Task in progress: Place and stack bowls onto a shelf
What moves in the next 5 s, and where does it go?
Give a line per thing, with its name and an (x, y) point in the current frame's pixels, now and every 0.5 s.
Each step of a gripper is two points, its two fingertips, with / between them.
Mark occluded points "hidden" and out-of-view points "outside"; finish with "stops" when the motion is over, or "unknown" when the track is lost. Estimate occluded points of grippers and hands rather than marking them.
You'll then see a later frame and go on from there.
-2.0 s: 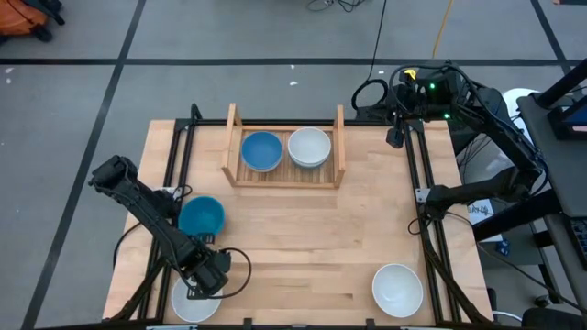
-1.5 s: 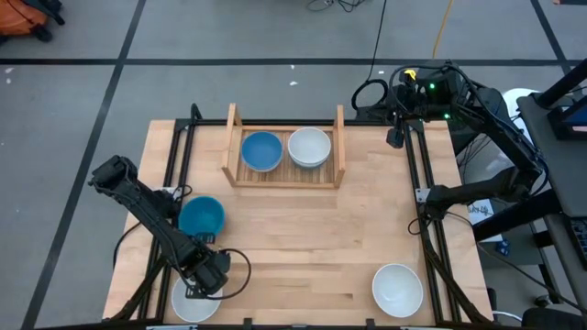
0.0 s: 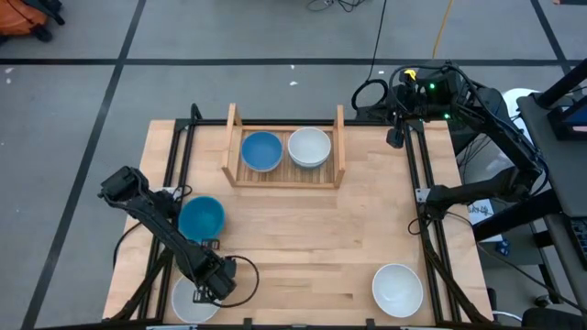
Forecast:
light gray bowl: (195, 299) (209, 283) (224, 253) (243, 201) (262, 150) (265, 140) (264, 138) (264, 141) (263, 145) (262, 149) (260, 149)
robot's left gripper: (211, 272)/(210, 276) (216, 277)/(216, 277) (215, 220)/(215, 220) (237, 145)/(237, 145) (256, 123)/(257, 124) (258, 128)/(258, 128) (255, 126)/(255, 126) (254, 129)/(254, 129) (249, 139)/(249, 139) (255, 136)/(256, 137) (250, 133)/(250, 134)

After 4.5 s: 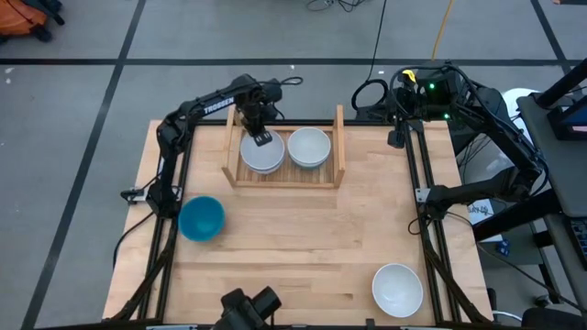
robot's left gripper: (255, 136)/(256, 137) (250, 133)/(250, 134) (253, 134)/(253, 135) (257, 132)/(257, 133) (258, 134)/(258, 135) (258, 132)/(259, 135) (252, 132)/(252, 134) (265, 106)/(266, 109) (251, 102)/(252, 106) (231, 103)/(233, 107) (224, 108)/(224, 113)
robot's right gripper: (370, 111)/(370, 111) (370, 111)/(370, 110) (370, 112)/(370, 110) (370, 112)/(370, 110) (370, 112)/(370, 110) (370, 112)/(370, 110) (370, 111)/(370, 109) (376, 107)/(377, 105) (401, 131)/(401, 129) (403, 154)/(404, 152) (396, 188)/(396, 187)

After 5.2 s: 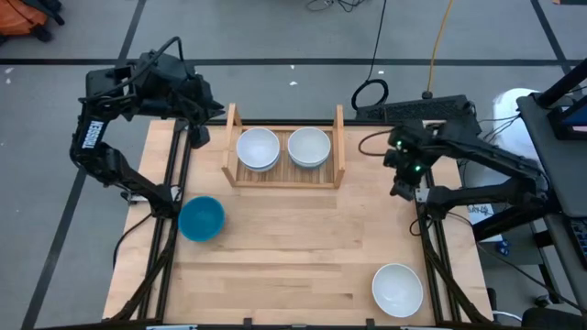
white bowl: (397, 290) (397, 290) (397, 290) (397, 290) (397, 290) (397, 290) (397, 290) (388, 283) (377, 275) (363, 248) (338, 194)
robot's right gripper: (390, 195)/(390, 194) (392, 219)/(393, 218) (395, 242)/(394, 240) (375, 263)/(374, 260) (377, 260)/(376, 257) (391, 269)/(390, 266) (390, 268)/(389, 265) (385, 268)/(385, 267) (374, 263)/(374, 263) (356, 232)/(356, 232) (334, 171)/(334, 171)

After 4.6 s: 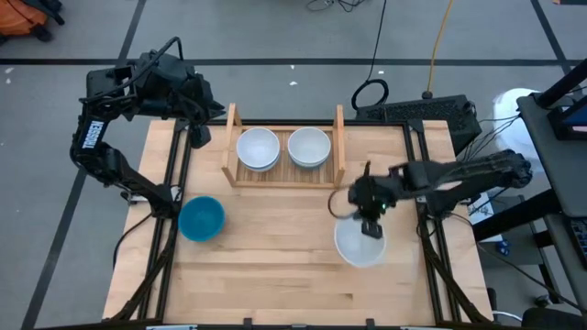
white bowl: (360, 240) (332, 182) (313, 146) (314, 137) (314, 141) (312, 144) stops
robot's left gripper: (224, 109)/(225, 113) (224, 109)/(225, 113) (224, 109)/(225, 113) (224, 109)/(225, 113) (224, 109)/(225, 113) (224, 109)/(225, 113) (224, 109)/(225, 113) (223, 108)/(224, 112) (204, 116)/(204, 117) (201, 128)/(202, 132) (201, 165)/(202, 169)
robot's right gripper: (353, 220)/(353, 220) (329, 161)/(329, 161) (310, 129)/(310, 129) (313, 121)/(313, 121) (313, 133)/(313, 133) (310, 134)/(310, 132) (310, 131)/(310, 125) (315, 116)/(314, 109) (347, 99)/(348, 89) (356, 96)/(358, 86) (360, 96)/(361, 86)

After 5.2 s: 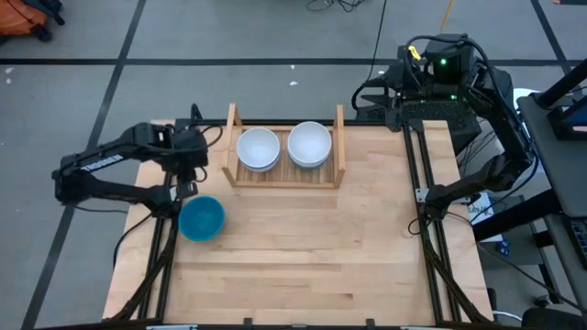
robot's left gripper: (195, 174)/(196, 178) (189, 191)/(190, 194) (199, 197)/(200, 200) (198, 198)/(199, 202) (205, 197)/(207, 200) (214, 197)/(215, 200) (216, 206)/(215, 210) (223, 210)/(221, 214) stops

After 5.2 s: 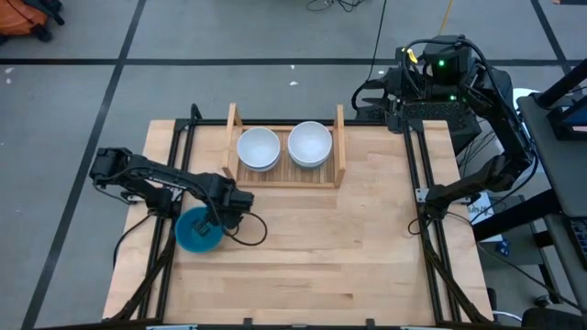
teal bowl: (198, 229) (196, 234) (197, 239) (220, 205) (243, 171) (261, 141) (260, 147) stops
robot's left gripper: (222, 218)/(219, 221) (216, 220)/(213, 223) (215, 223)/(214, 224) (228, 213)/(228, 214) (253, 166)/(253, 167) (247, 126)/(248, 127) (248, 132)/(249, 133) (245, 128)/(246, 129) (246, 131)/(246, 132) (246, 128)/(249, 132) (257, 110)/(259, 114)

